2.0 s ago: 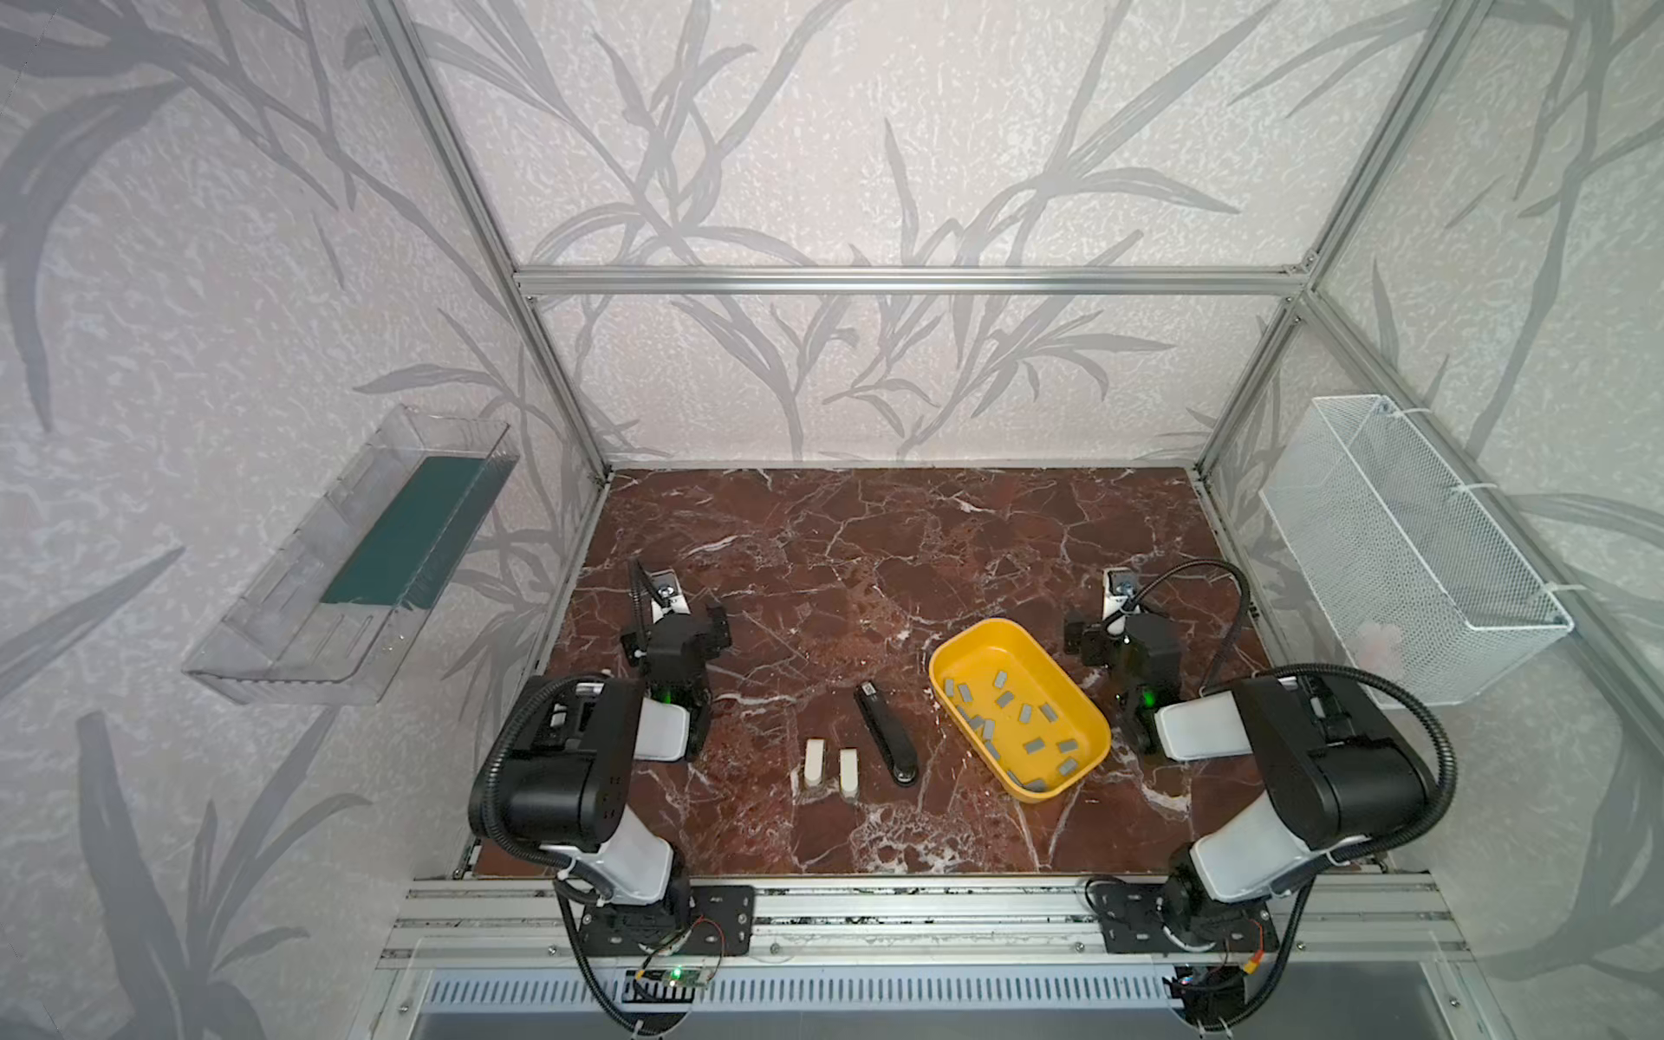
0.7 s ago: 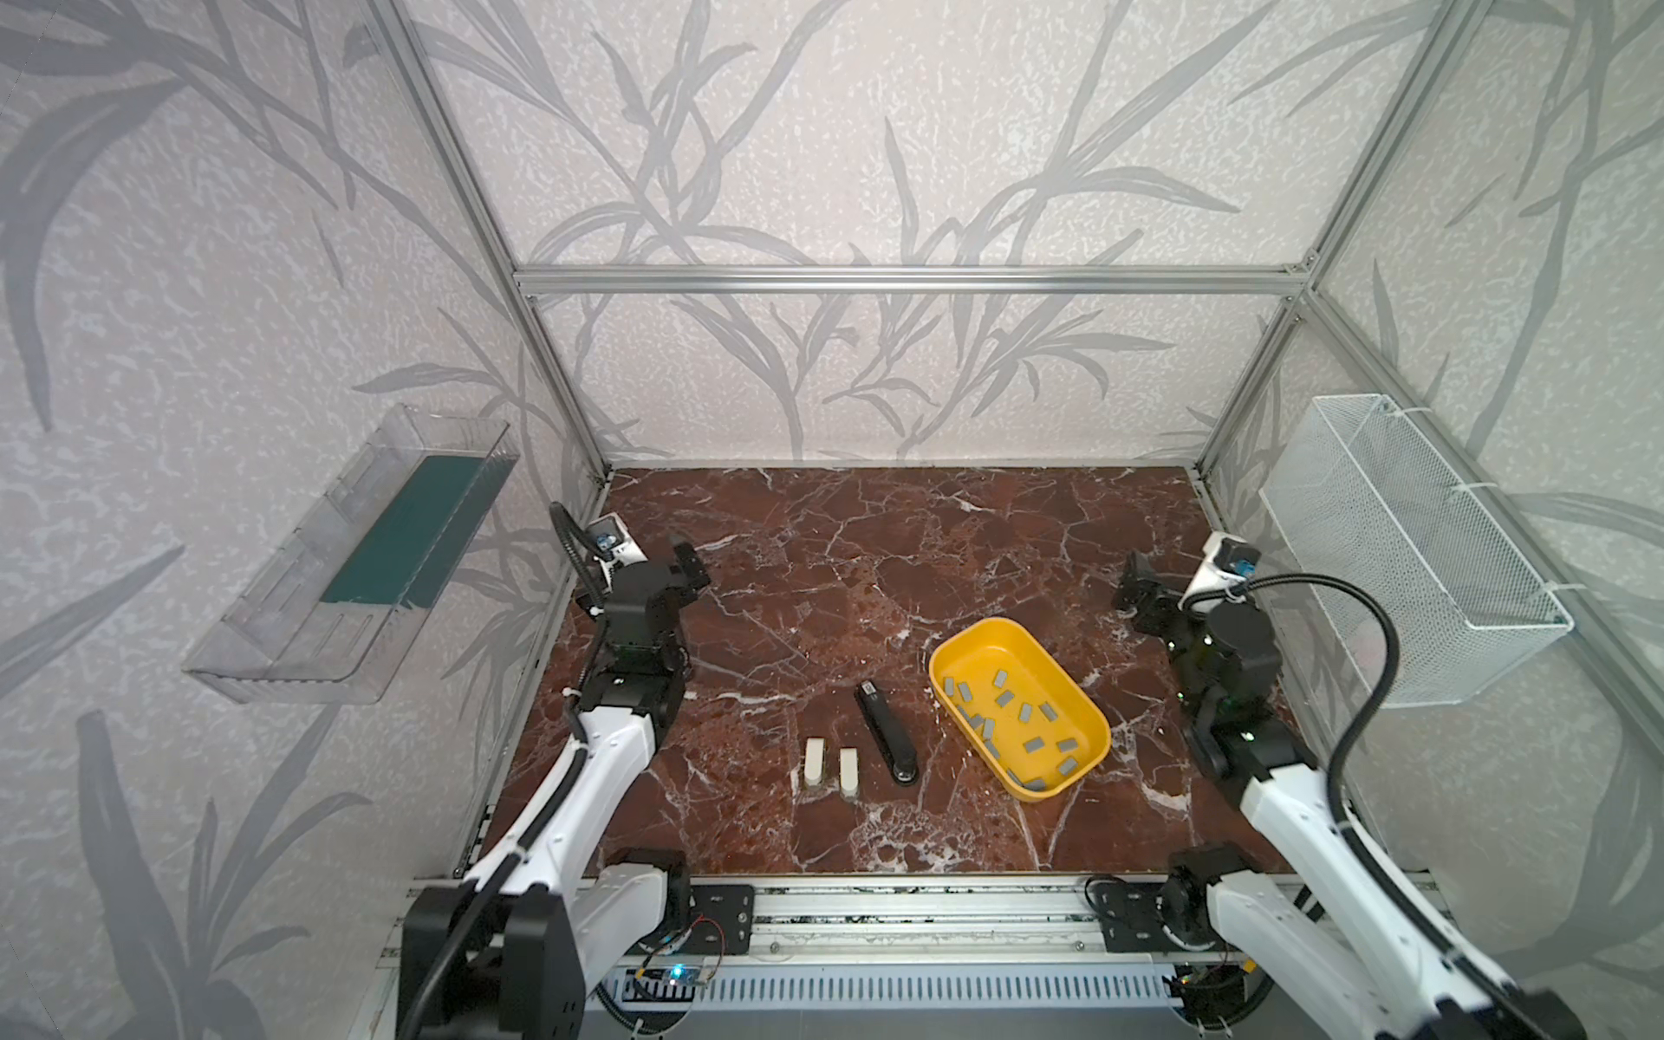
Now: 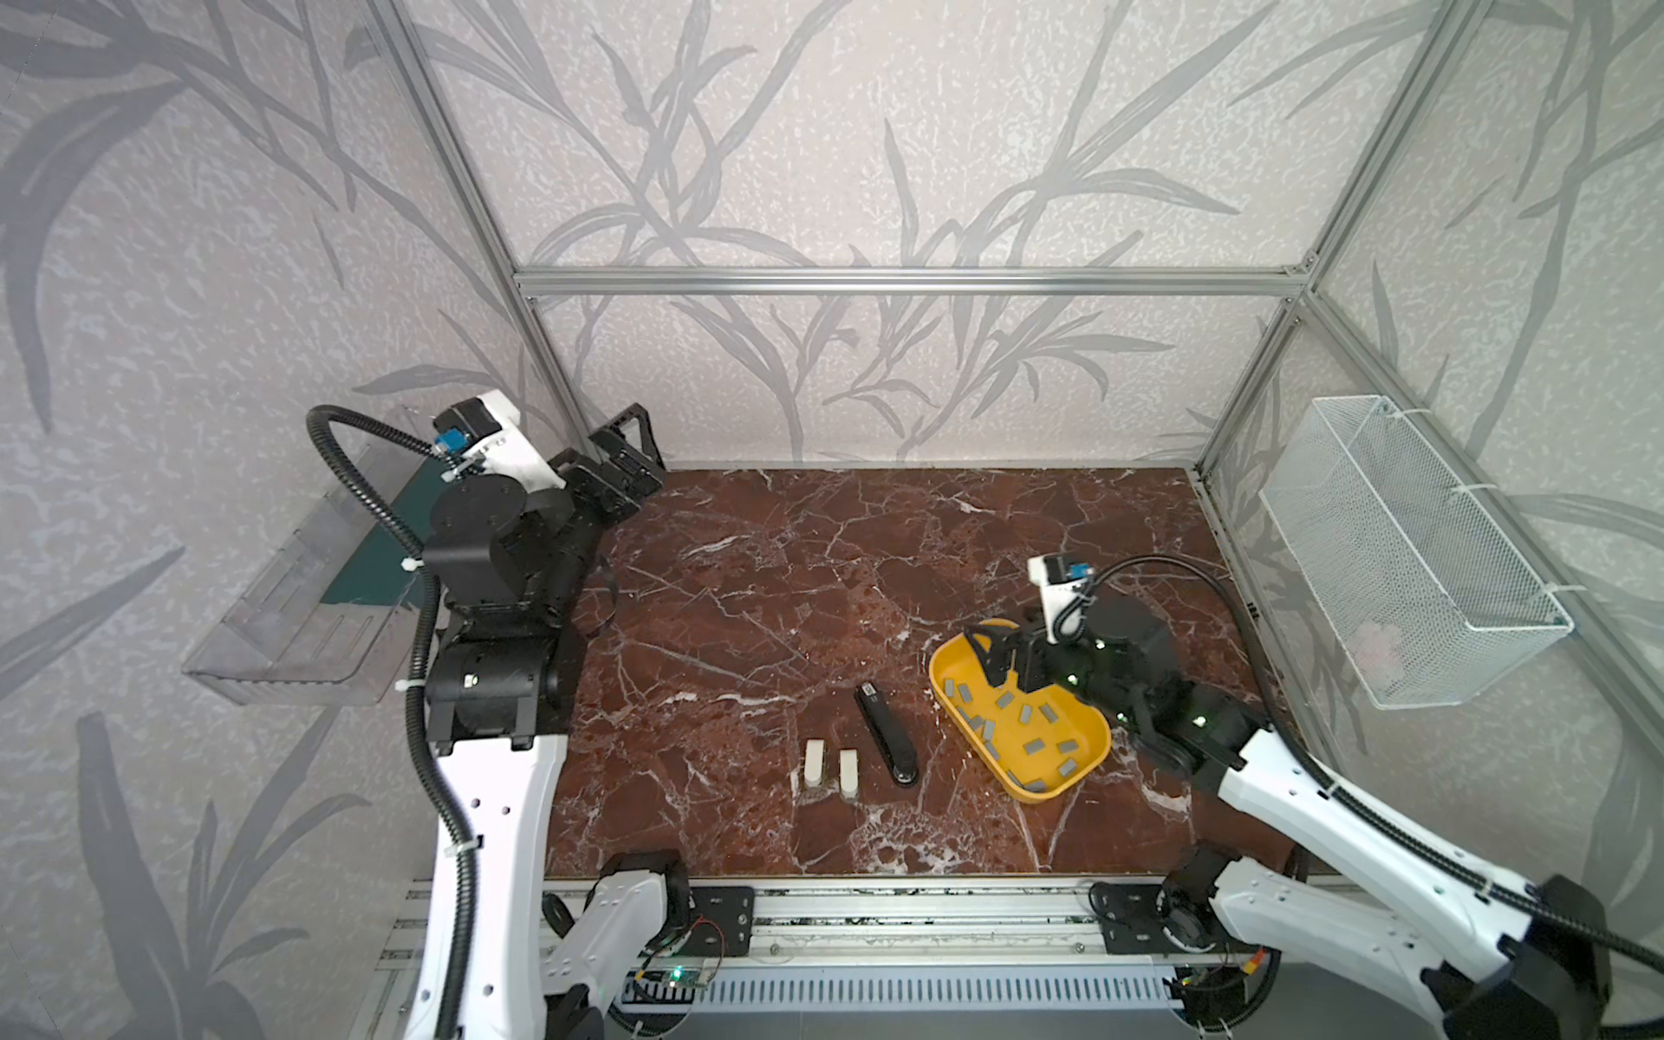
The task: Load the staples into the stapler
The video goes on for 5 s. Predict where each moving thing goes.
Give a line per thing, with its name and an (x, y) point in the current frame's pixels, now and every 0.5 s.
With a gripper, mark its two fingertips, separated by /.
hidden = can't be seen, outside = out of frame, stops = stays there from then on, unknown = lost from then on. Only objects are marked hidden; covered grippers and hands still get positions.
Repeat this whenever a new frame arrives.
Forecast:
black stapler: (887, 731) (887, 731) (887, 731) (887, 731) (887, 731) (887, 731) (887, 731) (887, 731) (887, 731) (898, 678) (908, 646)
robot's left gripper: (584, 448)/(646, 415) (786, 499)/(832, 536) (897, 633)/(896, 698) (923, 710)/(901, 760) (912, 733)/(887, 774) (920, 744)/(899, 775) (918, 750)/(904, 768) (913, 744)/(896, 767) (906, 746)/(896, 761) (922, 675)/(916, 693) (953, 618)/(954, 637)
robot's right gripper: (971, 623)/(1028, 608) (968, 630)/(1034, 613) (996, 621)/(1065, 611) (1028, 612)/(1096, 616) (1020, 616)/(1086, 621) (1016, 620)/(1082, 624) (1016, 621)/(1081, 625) (1015, 621)/(1080, 625) (1013, 623)/(1079, 627) (1011, 619)/(1070, 623) (1002, 622)/(1045, 621)

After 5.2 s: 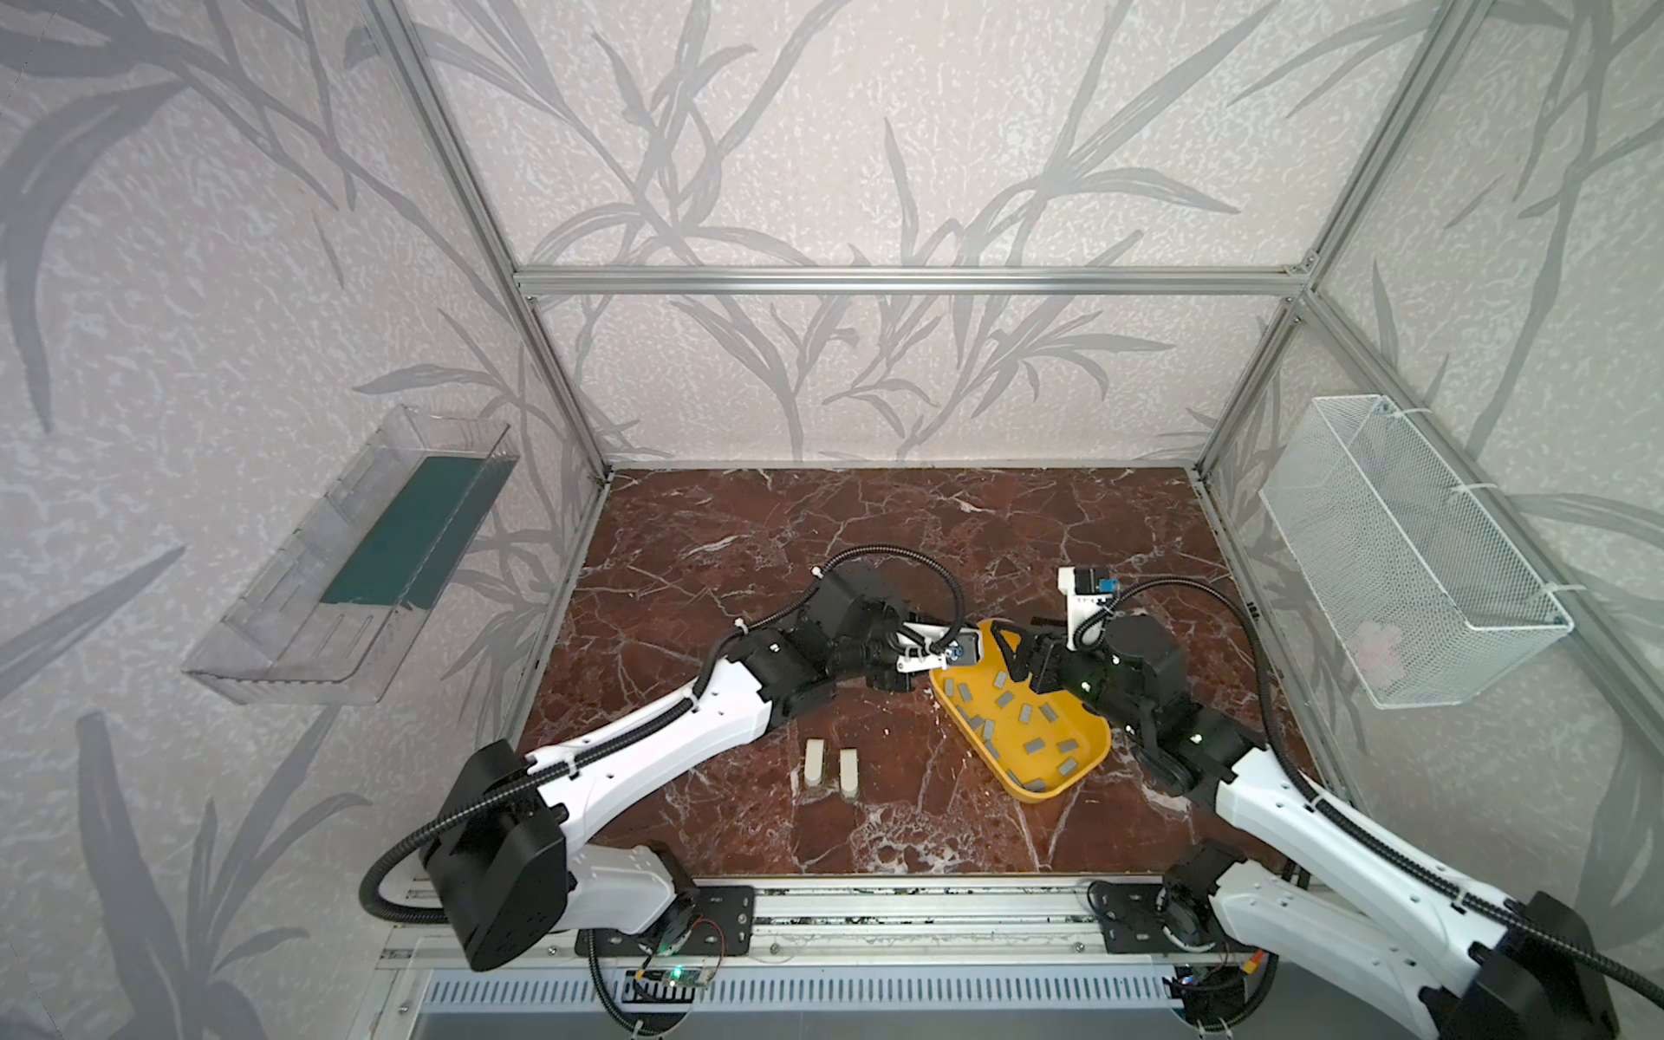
black stapler: (913, 640) (915, 640) (917, 640) (921, 643) (922, 644) (916, 641) (906, 640) (902, 651) (905, 679) (909, 696) (913, 707)
robot's left gripper: (949, 633)/(949, 652) (947, 636)/(947, 656) (945, 638)/(945, 657) (950, 643)/(949, 663) (942, 642)/(941, 661) (923, 636)/(923, 656) (921, 636)/(921, 656) (917, 642)/(917, 662) (921, 675)/(918, 695) (924, 694)/(919, 714) (923, 699)/(918, 718)
robot's right gripper: (993, 625)/(1030, 622) (982, 634)/(1013, 626) (967, 637)/(997, 628) (945, 648)/(956, 644) (943, 646)/(947, 645) (948, 636)/(951, 635) (960, 633)/(979, 629) (984, 626)/(1011, 613) (967, 700)/(979, 660) (936, 714)/(948, 673) (922, 718)/(930, 690)

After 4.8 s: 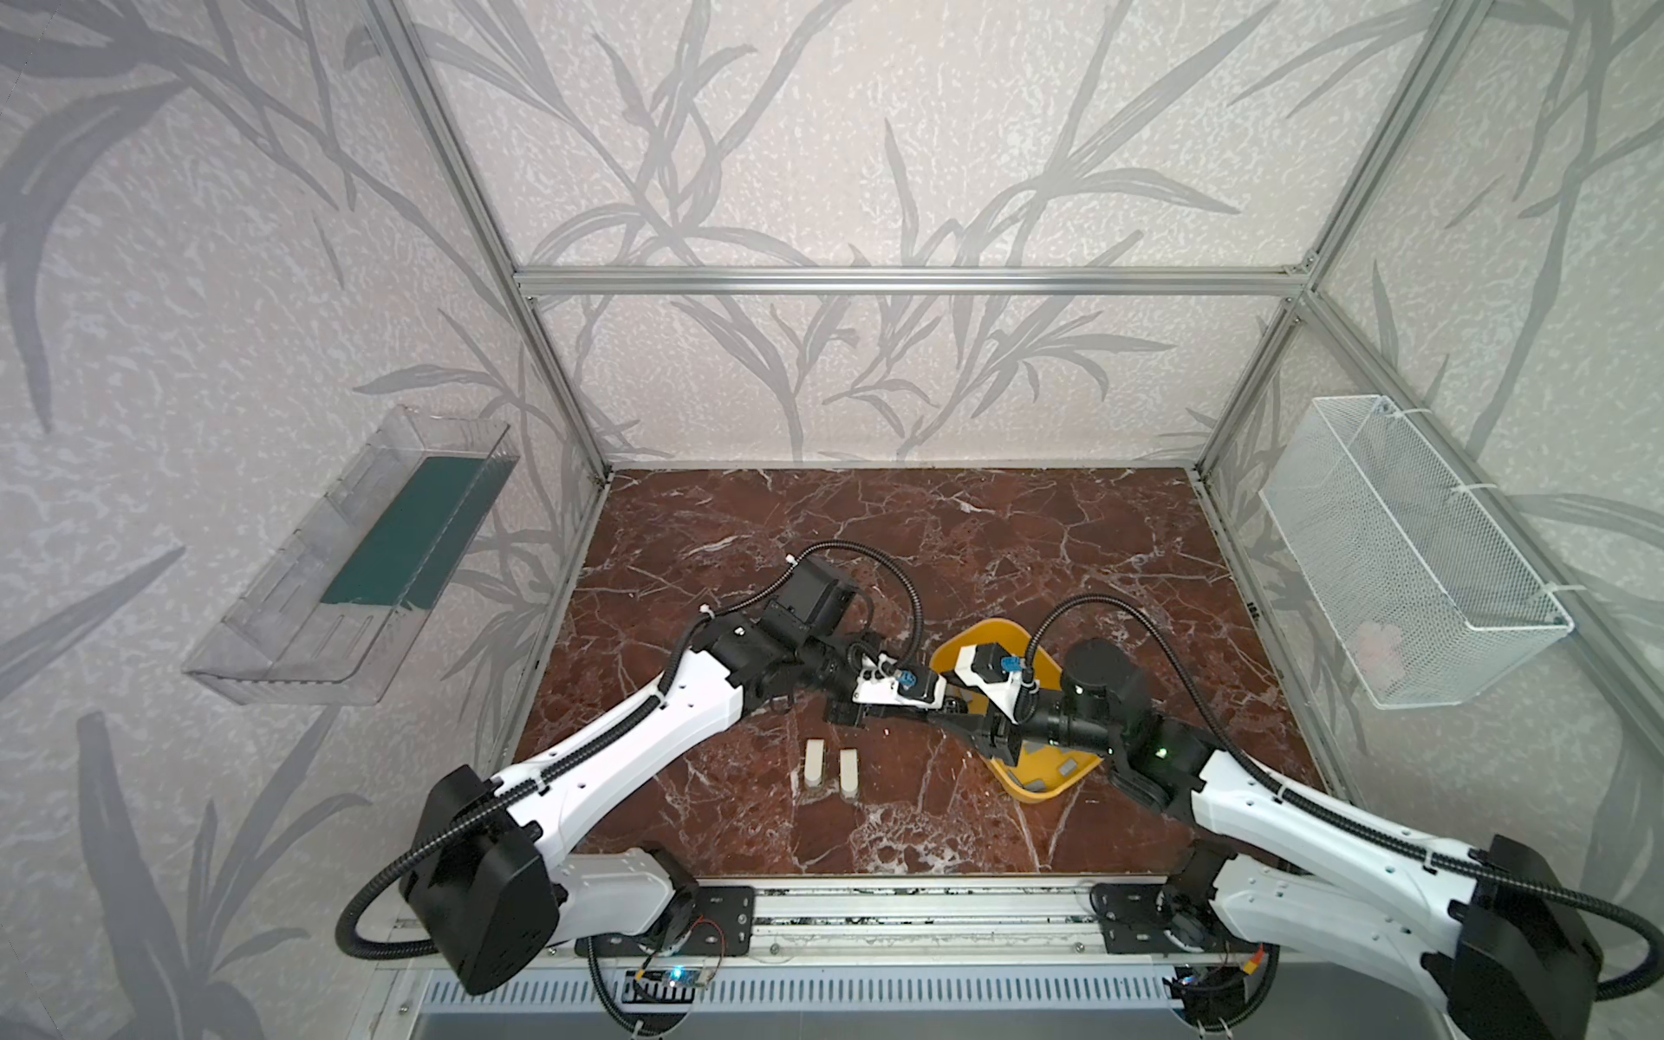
black stapler: (913, 705) (913, 710) (907, 707) (906, 705) (905, 700) (905, 692) (906, 679) (912, 674) (919, 669) (927, 657) (893, 698)
robot's left gripper: (924, 698)/(918, 717) (917, 698)/(912, 718) (913, 698)/(907, 719) (913, 701)/(907, 722) (883, 668)/(880, 690) (859, 646)/(859, 668) (844, 630)/(845, 652) (843, 622)/(844, 646) (822, 581)/(831, 617) (792, 534)/(811, 573) (804, 544)/(820, 584)
robot's right gripper: (928, 719)/(939, 681) (920, 716)/(925, 694) (911, 722)/(918, 694) (908, 722)/(912, 702) (904, 702)/(907, 689) (915, 693)/(919, 681) (927, 690)/(931, 678) (957, 693)/(961, 681) (968, 689)/(974, 677) (979, 676)/(985, 666) (927, 735)/(934, 724)

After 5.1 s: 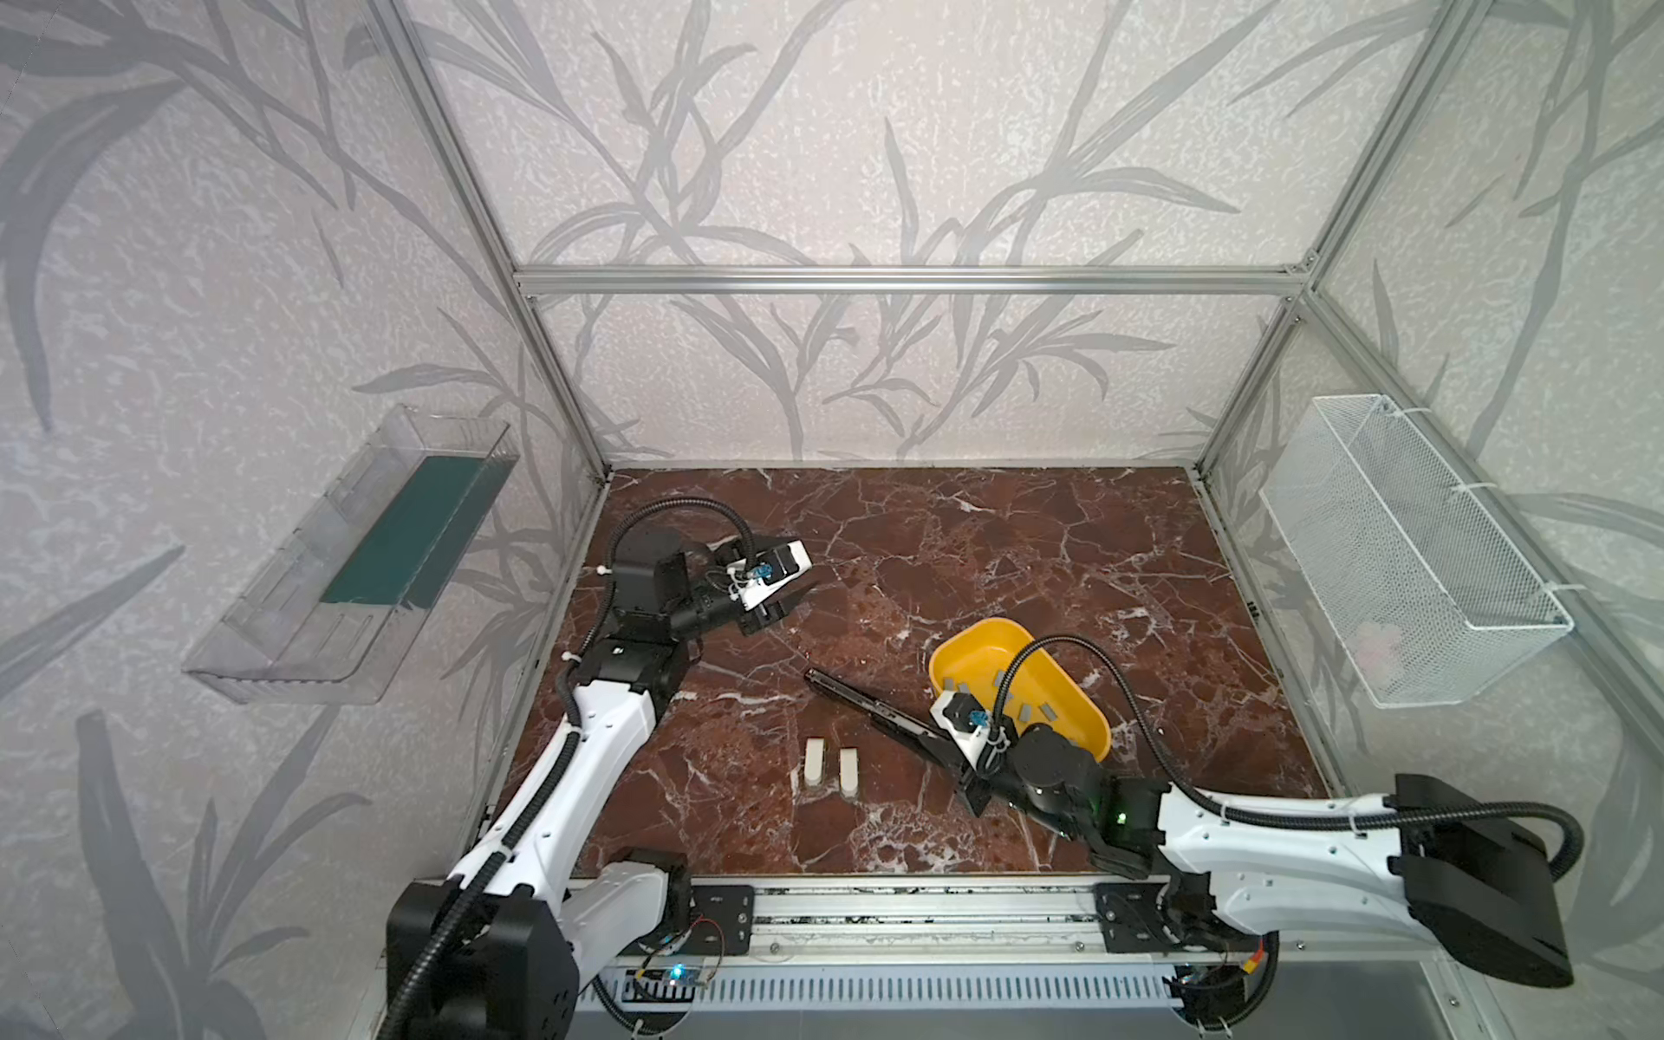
black stapler: (879, 715) (868, 702) (867, 675) stops
robot's left gripper: (804, 544)/(821, 584) (807, 545)/(823, 586) (809, 546)/(825, 587) (817, 557)/(830, 599) (785, 538)/(805, 573) (721, 477)/(754, 501) (721, 472)/(755, 497) (732, 471)/(765, 498) (816, 578)/(823, 615) (861, 688)/(844, 718) (862, 745)/(839, 763)
robot's right gripper: (920, 737)/(928, 727) (904, 725)/(912, 716) (894, 701)/(904, 695) (868, 711)/(909, 688) (866, 612)/(939, 602) (761, 599)/(824, 582) (750, 576)/(813, 562) (780, 608)/(842, 588) (845, 623)/(920, 604) (942, 638)/(1018, 625) (1007, 671)/(1077, 655)

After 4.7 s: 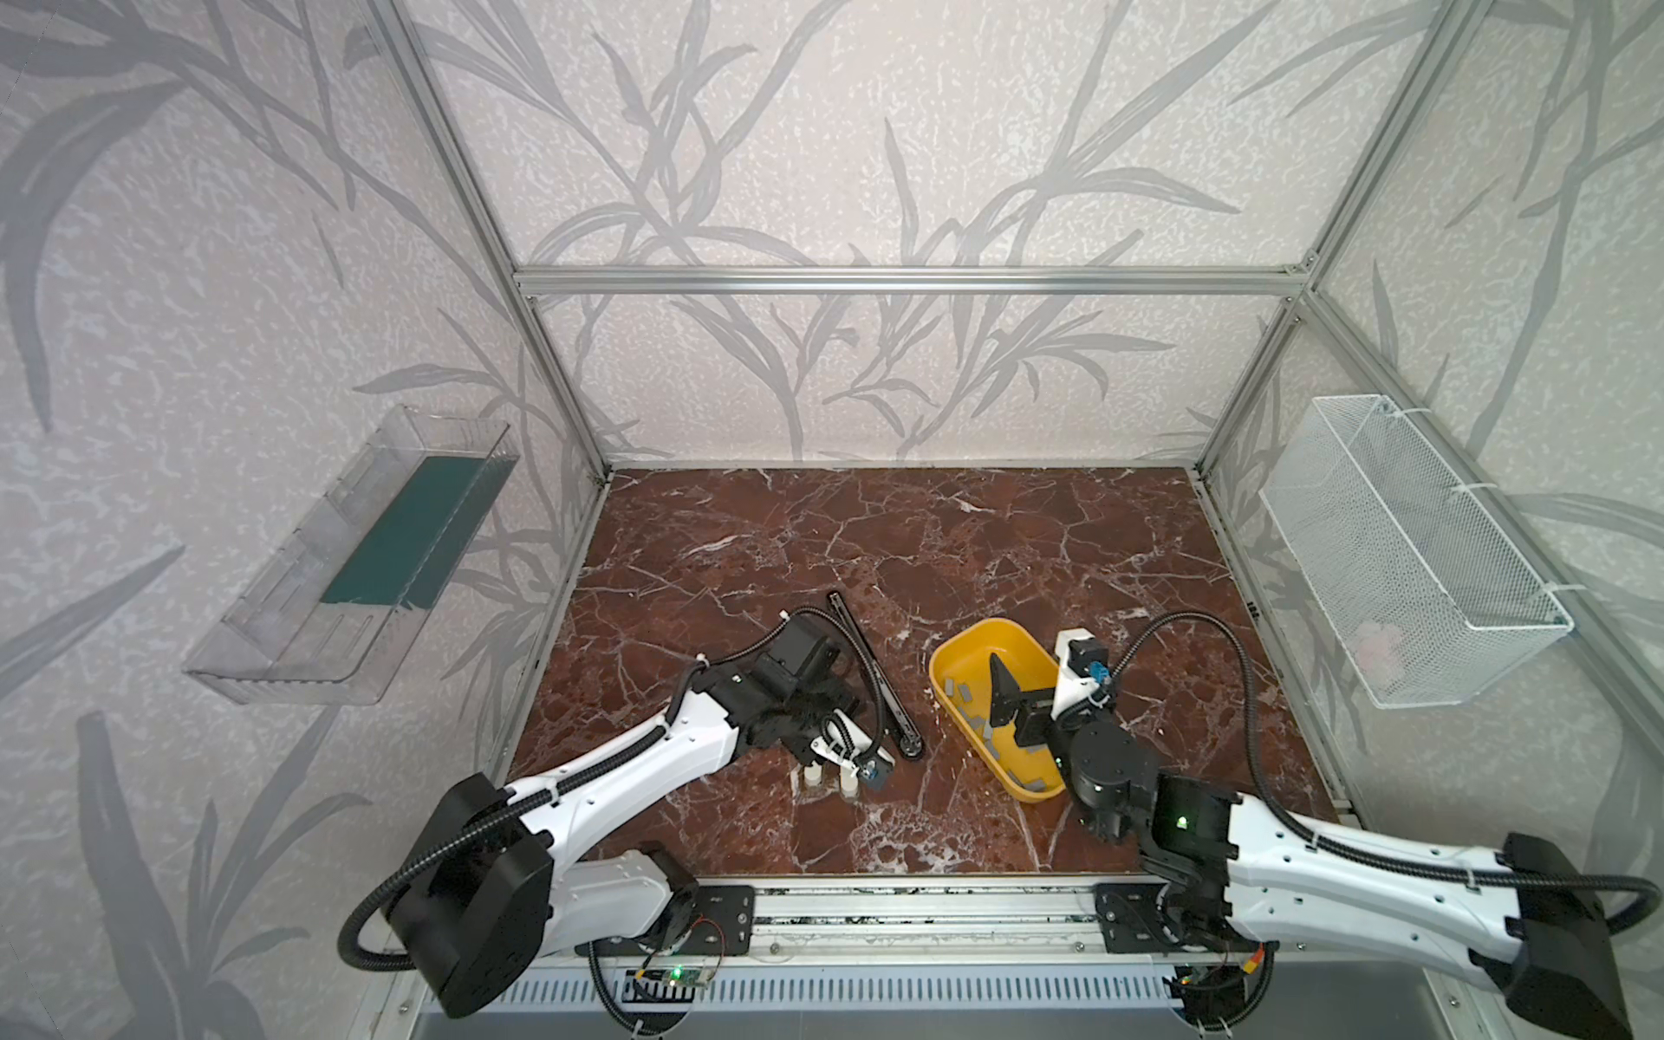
small white staple box: (848, 772) hidden hidden hidden hidden hidden (887, 653) (894, 603) (900, 585) (904, 622) (909, 652)
robot's left gripper: (869, 711)/(849, 739) (859, 747)/(835, 766) (864, 759)/(843, 775) (870, 765)/(849, 782) (871, 774)/(854, 788) (871, 774)/(860, 783) (896, 689)/(892, 702) (947, 604)/(950, 619) (931, 586)/(937, 600) (932, 638)/(935, 652) (945, 649)/(946, 664)
robot's right gripper: (992, 657)/(1064, 647) (997, 685)/(1064, 661) (996, 695)/(1062, 668) (997, 695)/(1062, 669) (996, 697)/(1062, 670) (995, 699)/(1061, 671) (985, 705)/(1036, 680) (960, 709)/(1005, 682) (975, 709)/(1019, 681) (972, 656)/(1005, 639) (960, 657)/(980, 645)

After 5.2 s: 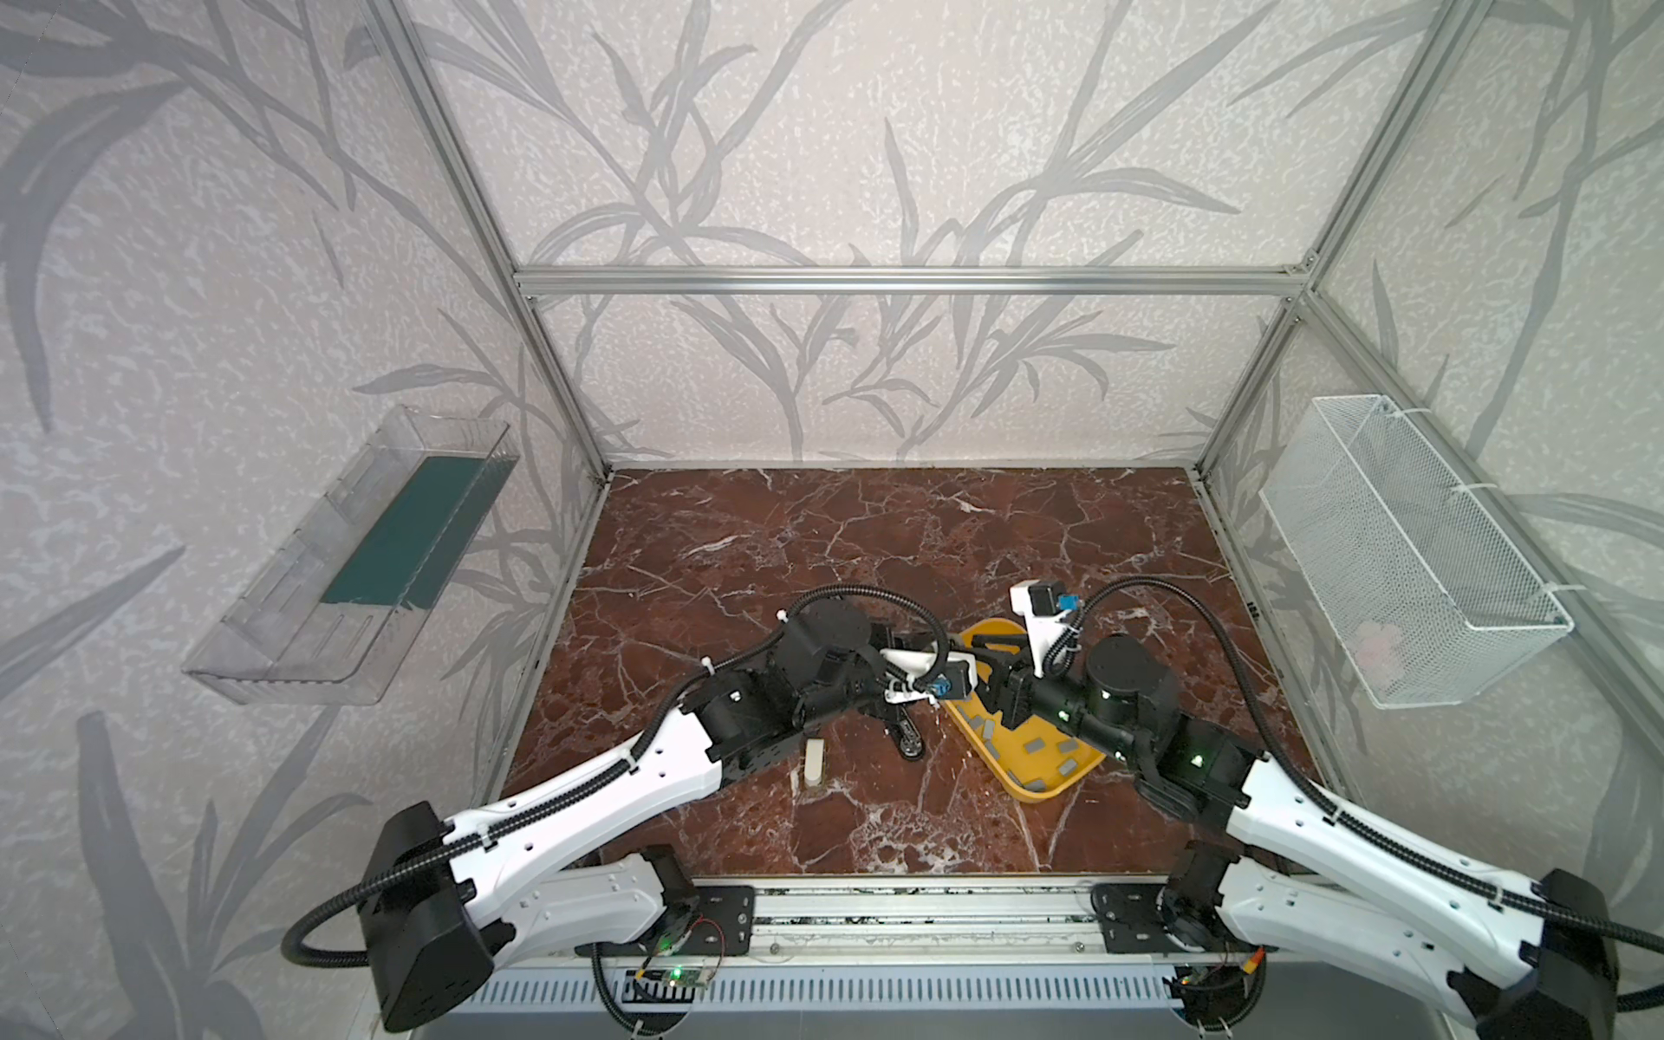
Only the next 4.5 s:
small white staple box: (910, 660) (910, 671) (910, 671) (904, 668) (897, 666) (894, 650) (900, 671) (905, 685) (912, 697) (922, 730)
robot's left gripper: (945, 652)/(946, 667) (945, 664)/(945, 679) (939, 662)/(940, 677) (938, 670)/(939, 686) (942, 660)/(943, 676) (938, 656)/(939, 672) (944, 693)/(943, 710) (945, 707)/(942, 724) (946, 693)/(943, 726) (870, 585)/(885, 628)
robot's right gripper: (952, 652)/(972, 641) (948, 641)/(958, 636) (941, 638)/(950, 634) (946, 645)/(953, 643) (934, 669)/(951, 662) (942, 704)/(988, 649) (916, 734)/(945, 664) (908, 723)/(926, 675) (912, 710)/(920, 687) (901, 746)/(914, 728)

